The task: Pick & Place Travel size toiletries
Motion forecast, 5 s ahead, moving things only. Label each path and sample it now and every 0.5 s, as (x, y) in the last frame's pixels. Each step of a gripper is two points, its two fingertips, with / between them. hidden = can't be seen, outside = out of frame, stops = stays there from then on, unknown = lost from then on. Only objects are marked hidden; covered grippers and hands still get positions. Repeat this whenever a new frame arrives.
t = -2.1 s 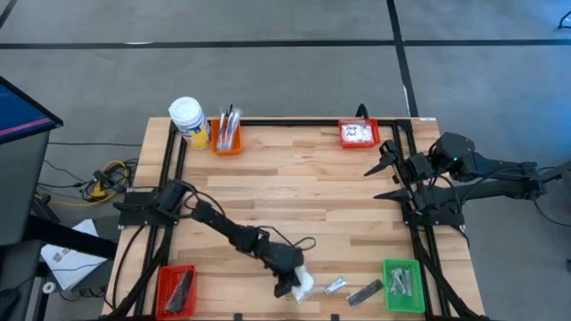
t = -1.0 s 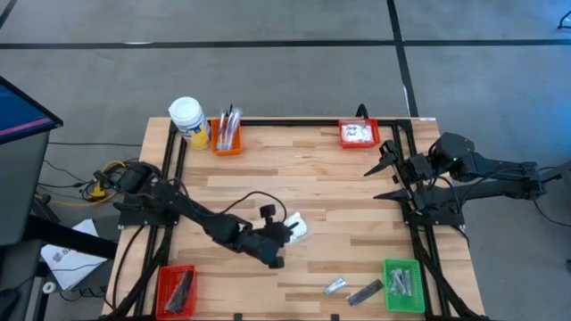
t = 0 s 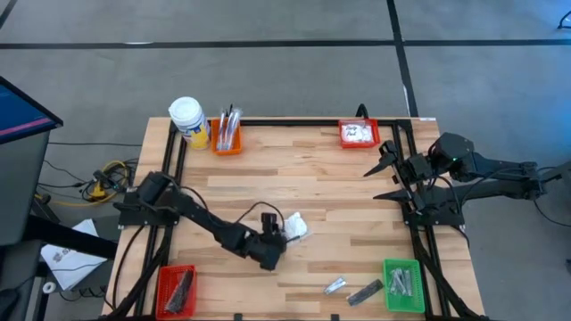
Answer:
white plastic packet: (294, 229) (298, 228) (302, 226) (306, 225) (314, 235) (321, 244) (320, 238) (321, 231) (320, 231) (324, 225) (332, 211)
robot's left gripper: (283, 231)/(283, 244) (290, 224)/(289, 235) (291, 222)/(291, 227) (302, 229)/(302, 229) (312, 241)/(312, 241) (313, 246)/(313, 246) (315, 240)/(315, 240) (316, 234)/(316, 234) stops
robot's right gripper: (373, 197)/(364, 177) (373, 197)/(364, 177) (373, 197)/(364, 177) (372, 198)/(363, 178) (366, 226)/(354, 207) (366, 249)/(351, 233) (341, 244)/(330, 227) (334, 239)/(323, 222) (332, 238)/(323, 220) (331, 235)/(324, 222) (327, 221)/(327, 220)

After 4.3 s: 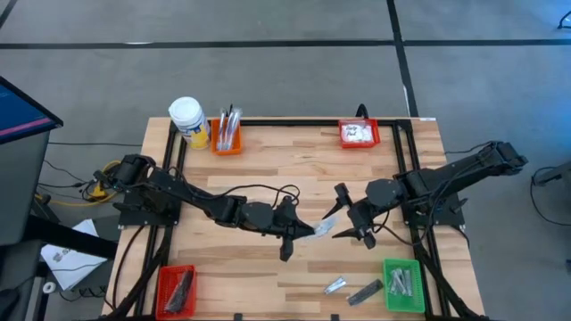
white plastic packet: (320, 230) (329, 217) (337, 203) (345, 187) (354, 160) (362, 132) stops
robot's left gripper: (315, 232)/(315, 232) (316, 231)/(316, 231) (314, 223)/(315, 228) (304, 213)/(310, 229) (306, 219)/(311, 233) (306, 223)/(310, 237) stops
robot's right gripper: (332, 237)/(323, 220) (329, 231)/(326, 225) (329, 215)/(329, 215) (345, 180)/(345, 180) (359, 131)/(359, 131) (367, 125)/(367, 125) (369, 120)/(369, 120) (366, 124)/(366, 122) (365, 120)/(367, 118) (363, 118)/(365, 116) (364, 117)/(367, 112)

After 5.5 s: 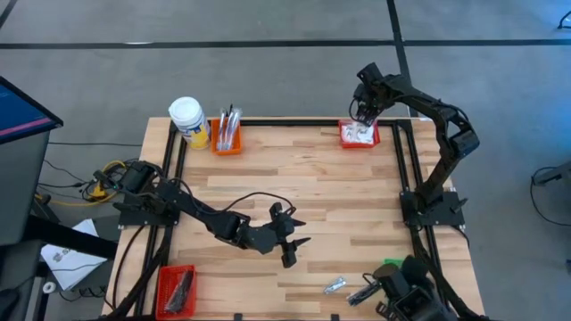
robot's right gripper: (369, 111)/(374, 104) (365, 109)/(366, 108) (356, 135)/(356, 135) (361, 128)/(361, 128) (369, 128)/(369, 128) (371, 125)/(371, 125) (367, 119)/(367, 119) (364, 130)/(364, 130) (363, 130)/(363, 130) (368, 115)/(368, 115) (364, 110)/(364, 110)

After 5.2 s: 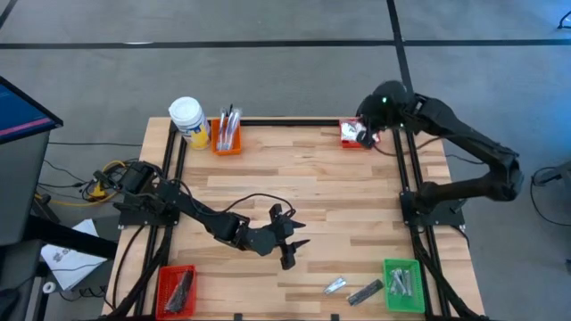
robot's right gripper: (358, 120)/(358, 120) (346, 155)/(346, 155) (347, 194)/(347, 194) (343, 223)/(343, 223) (356, 263)/(356, 263) (373, 288)/(373, 288) (364, 294)/(364, 294) (369, 296)/(369, 296) (366, 291)/(366, 291) (367, 303)/(367, 303) (364, 298)/(364, 298)

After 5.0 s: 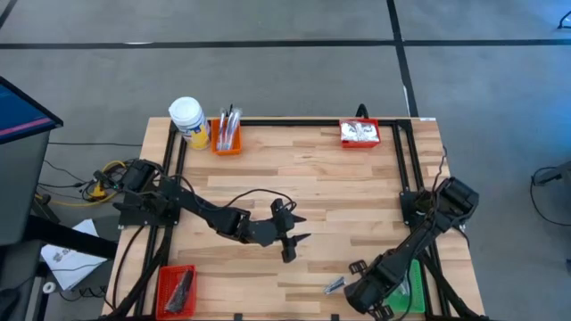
long dark gray packet: hidden hidden hidden hidden hidden (339, 268) (334, 269) (329, 269) hidden (321, 256) (323, 235)
small silver tube: (335, 285) (335, 285) (335, 285) (334, 285) (333, 286) (331, 287) (328, 288) (326, 289) (319, 295) stops
robot's right gripper: (364, 298)/(364, 298) (363, 285)/(363, 285) (360, 273)/(360, 273) (355, 270)/(355, 270) (349, 267)/(349, 267) (342, 265)/(342, 265) (332, 258)/(332, 258) (335, 266)/(335, 266) (332, 272)/(332, 272) (327, 256)/(327, 256) (323, 235)/(323, 235)

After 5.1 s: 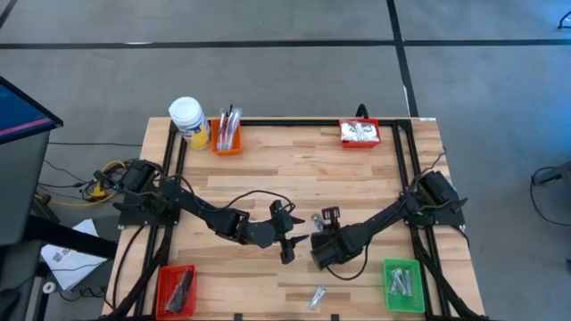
small silver tube: (318, 297) (318, 297) (318, 297) (318, 297) (318, 297) (317, 296) (315, 293) (313, 290) (312, 285) (315, 276) (318, 267)
robot's left gripper: (305, 222)/(309, 235) (305, 222)/(309, 235) (305, 222)/(309, 236) (305, 224)/(308, 238) (293, 232)/(298, 243) (287, 250)/(291, 262) (285, 249)/(290, 262) (285, 250)/(290, 262) (285, 250)/(290, 262) (284, 248)/(288, 261) (290, 242)/(294, 255)
robot's right gripper: (325, 230)/(325, 230) (333, 275)/(333, 275) (338, 291)/(338, 291) (338, 296)/(338, 296) (330, 312)/(330, 312) (328, 314)/(328, 314) (319, 306)/(319, 306) (308, 297)/(308, 297) (302, 283)/(302, 283) (302, 272)/(302, 272) (307, 272)/(307, 272)

